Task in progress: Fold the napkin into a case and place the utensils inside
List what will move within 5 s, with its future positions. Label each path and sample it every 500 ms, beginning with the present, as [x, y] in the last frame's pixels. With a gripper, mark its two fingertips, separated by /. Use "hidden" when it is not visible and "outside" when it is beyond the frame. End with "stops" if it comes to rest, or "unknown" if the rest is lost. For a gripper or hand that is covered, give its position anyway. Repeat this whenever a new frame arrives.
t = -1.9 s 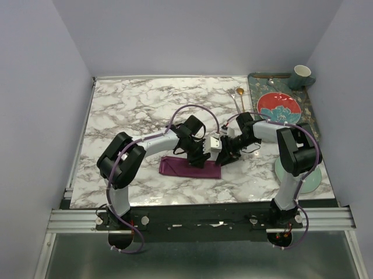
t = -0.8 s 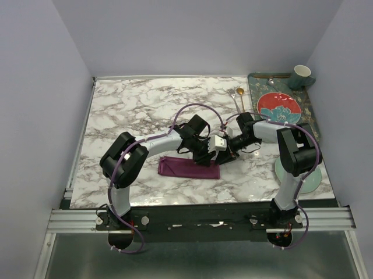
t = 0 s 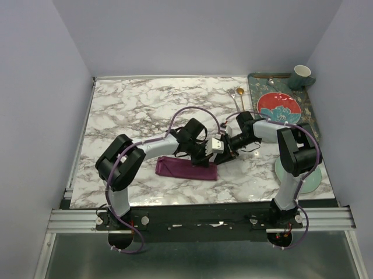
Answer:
robot's left gripper: [209, 167]/[209, 167] [207, 169]/[207, 169] [205, 171]/[205, 171] [202, 175]/[202, 175] [198, 172]/[198, 172] [199, 173]/[199, 173] [199, 175]/[199, 175] stops
robot's right gripper: [214, 162]/[216, 163] [215, 161]/[216, 162] [212, 168]/[213, 168] [212, 169]/[213, 169] [212, 168]/[213, 168] [213, 165]/[214, 164] [212, 163]/[212, 163] [206, 165]/[206, 165] [203, 166]/[204, 165] stops

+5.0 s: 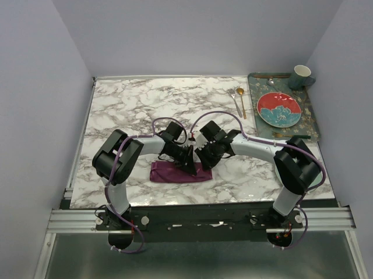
robot's left gripper: [196, 174]/[196, 174] [196, 174]/[196, 174] [196, 174]/[196, 174] [195, 173]/[195, 173] [195, 173]/[195, 173] [195, 173]/[195, 173] [195, 173]/[195, 173] [195, 171]/[195, 171] [194, 166]/[194, 166] [195, 165]/[195, 165] [194, 161]/[196, 160]

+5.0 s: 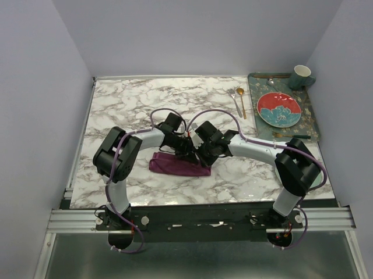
robot's left gripper: [197, 162]/[197, 162] [186, 150]/[187, 150] [194, 164]/[194, 164] [198, 164]/[198, 164] [196, 157]/[196, 157] [200, 166]/[200, 166] [202, 164]/[202, 164] [204, 163]/[204, 163] [203, 163]/[205, 162] [184, 146]/[187, 144] [158, 138]/[162, 140]

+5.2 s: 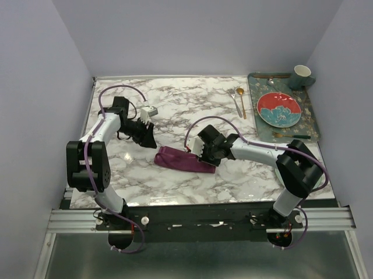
robot's left gripper: [153, 143]/[157, 147] [153, 145]/[155, 152] [168, 156]/[168, 161] [180, 164]/[180, 164] [180, 162]/[180, 163] [170, 164]/[170, 165] [173, 160]/[173, 162] [173, 152]/[173, 158] [170, 155]/[170, 162] [170, 159]/[170, 161] [169, 159]/[169, 165]
robot's right gripper: [209, 162]/[209, 162] [205, 153]/[208, 147] [190, 147]/[193, 144] [187, 152]/[189, 151] [185, 153]/[187, 152] [185, 155]/[186, 154] [184, 156]/[184, 156] stops

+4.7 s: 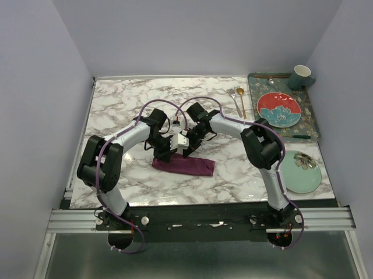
robot's right gripper: [184, 157]/[184, 157] [184, 157]/[184, 157] [184, 157]/[184, 157] [183, 159]/[183, 159] [183, 158]/[183, 158] [191, 146]/[191, 146] [219, 137]/[219, 137] [208, 159]/[208, 158] [203, 160]/[203, 160] [209, 157]/[209, 157] [205, 150]/[205, 150]

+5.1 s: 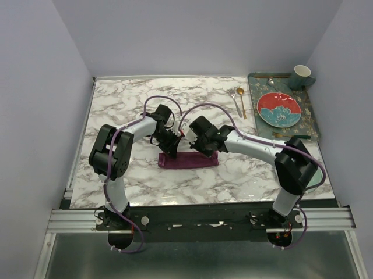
robot's left gripper: [175, 158]/[175, 158] [175, 158]/[175, 158] [163, 145]/[168, 147] [174, 150]/[174, 150] [176, 159]/[176, 159] [175, 159]/[175, 159] [175, 159]/[175, 159] [175, 159]/[175, 159] [174, 159]/[174, 159] [176, 160]/[176, 160] [172, 148]/[174, 148]
robot's right gripper: [205, 151]/[205, 151] [206, 156]/[206, 156] [205, 155]/[205, 155] [204, 155]/[204, 155] [204, 155]/[204, 154] [209, 145]/[210, 144] [207, 159]/[208, 158] [203, 157]/[203, 157] [202, 161]/[203, 162] [206, 161]/[207, 161] [197, 147]/[201, 143]

